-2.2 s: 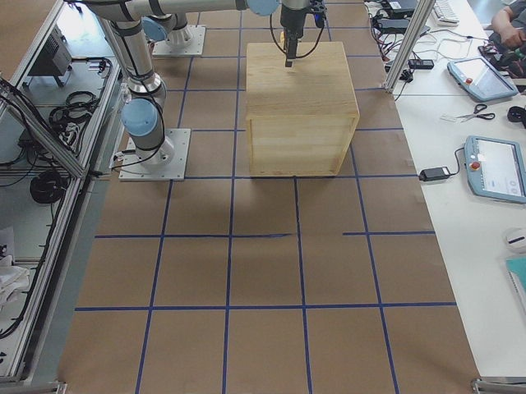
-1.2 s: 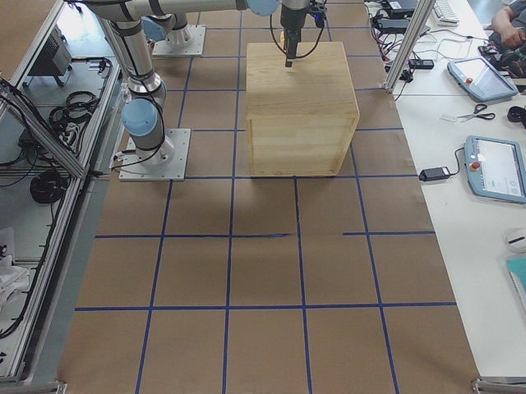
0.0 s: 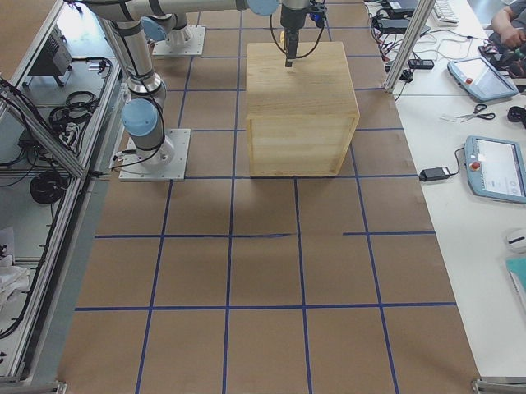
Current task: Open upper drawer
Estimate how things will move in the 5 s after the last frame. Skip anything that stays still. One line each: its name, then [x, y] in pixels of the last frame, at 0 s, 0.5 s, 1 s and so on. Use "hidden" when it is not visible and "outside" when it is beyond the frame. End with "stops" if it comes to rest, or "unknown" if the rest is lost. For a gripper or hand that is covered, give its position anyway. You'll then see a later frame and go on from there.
wooden drawer: hidden hidden [295, 66] [295, 62] [294, 55] [293, 50] [293, 47] [293, 45] stops

